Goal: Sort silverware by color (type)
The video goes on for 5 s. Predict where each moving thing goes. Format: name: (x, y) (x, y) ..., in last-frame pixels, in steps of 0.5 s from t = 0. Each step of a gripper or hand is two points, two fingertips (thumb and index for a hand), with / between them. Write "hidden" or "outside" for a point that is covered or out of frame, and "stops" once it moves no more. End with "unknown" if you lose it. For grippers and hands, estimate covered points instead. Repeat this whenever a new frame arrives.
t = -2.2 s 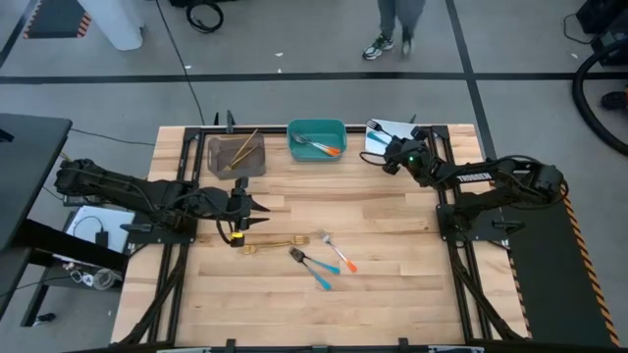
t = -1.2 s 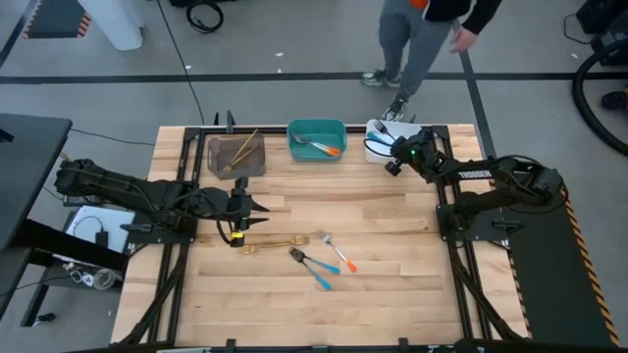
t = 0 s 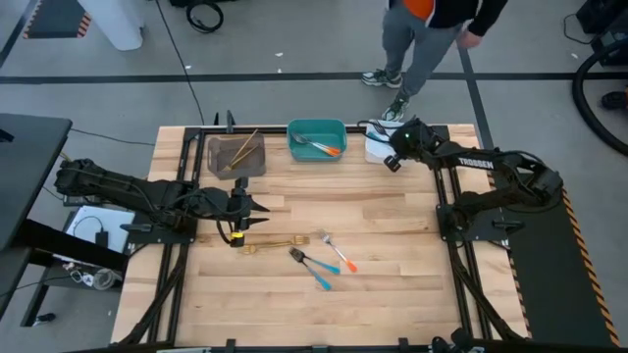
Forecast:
hand on the right: (458, 41)/(460, 48) (451, 43)/(451, 50) (457, 43)/(456, 50) (468, 21)/(464, 24) (458, 34)/(460, 40) (455, 42)/(454, 52) (456, 41)/(458, 49) (457, 42)/(458, 49) (458, 43)/(458, 51) (459, 42)/(459, 50) (463, 31)/(462, 39)
robot's right gripper: (396, 144)/(397, 143) (399, 148)/(400, 147) (400, 151)/(401, 150) (399, 151)/(401, 149) (398, 152)/(401, 149) (397, 150)/(400, 147) (395, 148)/(398, 145) (392, 143)/(395, 140) (382, 150)/(386, 144) (366, 163)/(369, 155) (359, 170)/(362, 162)

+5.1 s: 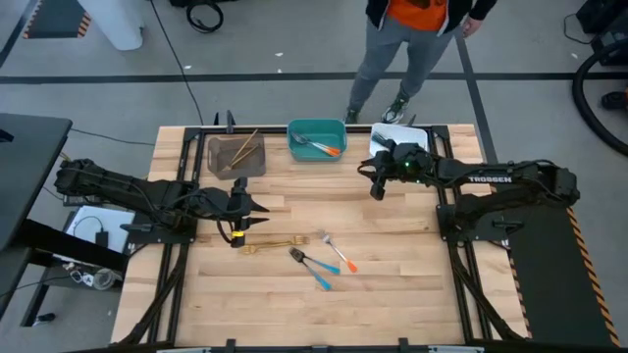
hand on the right: (464, 28)/(463, 37) (431, 38)/(433, 46) (410, 45)/(411, 54) (413, 45)/(413, 53) (416, 45)/(415, 52) (444, 30)/(441, 38) (463, 17)/(461, 25) (459, 22)/(456, 30) (444, 31)/(442, 40) (448, 31)/(446, 41) (455, 30)/(454, 39)
robot's right gripper: (358, 171)/(361, 163) (354, 177)/(357, 169) (350, 182)/(352, 174) (347, 189)/(349, 180) (333, 204)/(335, 196) (329, 212)/(331, 204) (321, 221)/(323, 212) (314, 227)/(315, 218) (310, 233)/(311, 224) (310, 241)/(311, 232) (321, 249)/(321, 240)

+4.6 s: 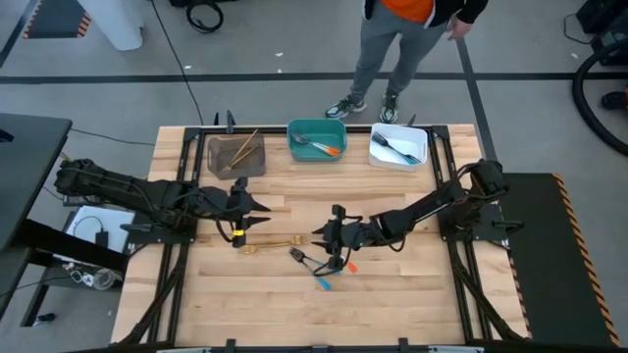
robot's left gripper: (271, 211)/(271, 218) (271, 209)/(271, 215) (272, 208)/(273, 214) (272, 208)/(273, 214) (279, 209)/(280, 216) (290, 218)/(290, 224) (302, 230)/(301, 236) (317, 239)/(315, 245) (325, 239)/(323, 245) (319, 236)/(317, 242) (320, 237)/(318, 243)
robot's right gripper: (312, 242)/(313, 233) (322, 250)/(323, 241) (330, 255)/(330, 246) (331, 255)/(331, 246) (335, 247)/(336, 239) (341, 242)/(343, 234) (349, 235)/(352, 227) (357, 229)/(361, 221) (361, 229)/(366, 221) (351, 234)/(355, 226) (354, 231)/(358, 224)

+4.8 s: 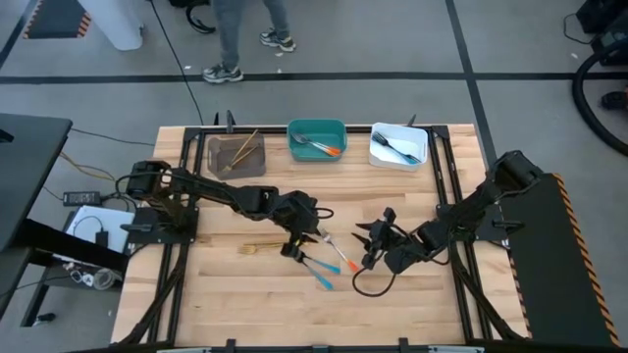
hand on the right: outside outside outside outside (337, 12)/(342, 20) (380, 26)/(387, 35) outside outside outside outside outside
robot's left gripper: (319, 236)/(317, 242) (325, 240)/(322, 246) (318, 236)/(316, 241) (307, 241)/(305, 247) (295, 236)/(293, 242) (285, 230)/(283, 236) (271, 223)/(271, 229) (266, 220)/(266, 226) stops
robot's right gripper: (352, 233)/(356, 225) (356, 234)/(360, 226) (341, 244)/(344, 235) (331, 251)/(334, 242) (333, 252)/(336, 244) (335, 251)/(338, 242) (332, 249)/(335, 240) (329, 244)/(331, 236) (328, 245)/(331, 235) (330, 246)/(333, 237) (333, 250)/(336, 241)

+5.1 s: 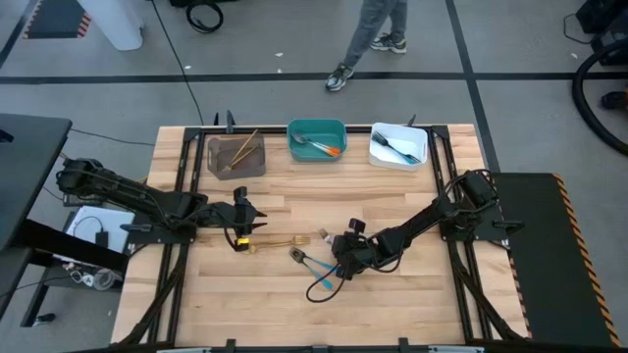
silver fork with orange handle: (338, 251) (339, 251) (338, 249) (337, 237) (331, 218) (326, 200) (323, 188) (321, 177) (319, 168) (318, 150) (317, 137)
hand on the right: outside (373, 14)/(375, 22) (356, 11)/(362, 24) (323, 9)/(337, 26) outside outside (242, 28)/(255, 44) (200, 19)/(212, 32) outside outside (75, 27)/(71, 35)
robot's right gripper: (334, 250)/(336, 242) (336, 249)/(336, 249) (336, 246)/(336, 245) (336, 236)/(336, 236) (326, 218)/(326, 218) (319, 204)/(319, 203) (317, 188)/(317, 188) (316, 176)/(316, 176) (314, 170)/(314, 169) (310, 149)/(310, 148) (311, 137)/(311, 136)

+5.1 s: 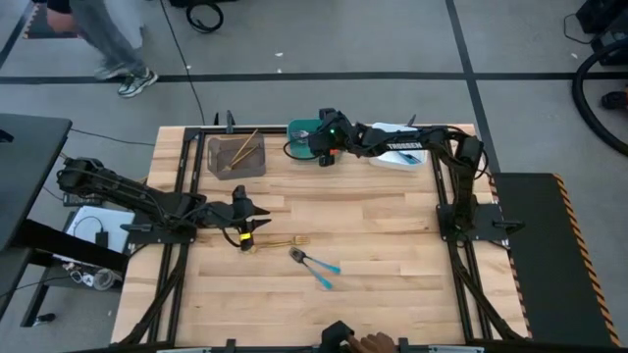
robot's left gripper: (270, 214)/(271, 220) (270, 214)/(271, 220) (274, 199)/(274, 205) (276, 179)/(278, 186) (276, 181)/(278, 187) (276, 181)/(278, 187) (274, 184)/(276, 190) stops
robot's right gripper: (311, 135)/(311, 134) (309, 132)/(309, 132) (311, 124)/(311, 124) (302, 120)/(302, 120) (303, 120)/(303, 120) (307, 123)/(308, 123) (310, 124)/(310, 124) (312, 127)/(312, 126) (310, 131)/(311, 130) (310, 135)/(310, 135) (313, 140)/(313, 140)

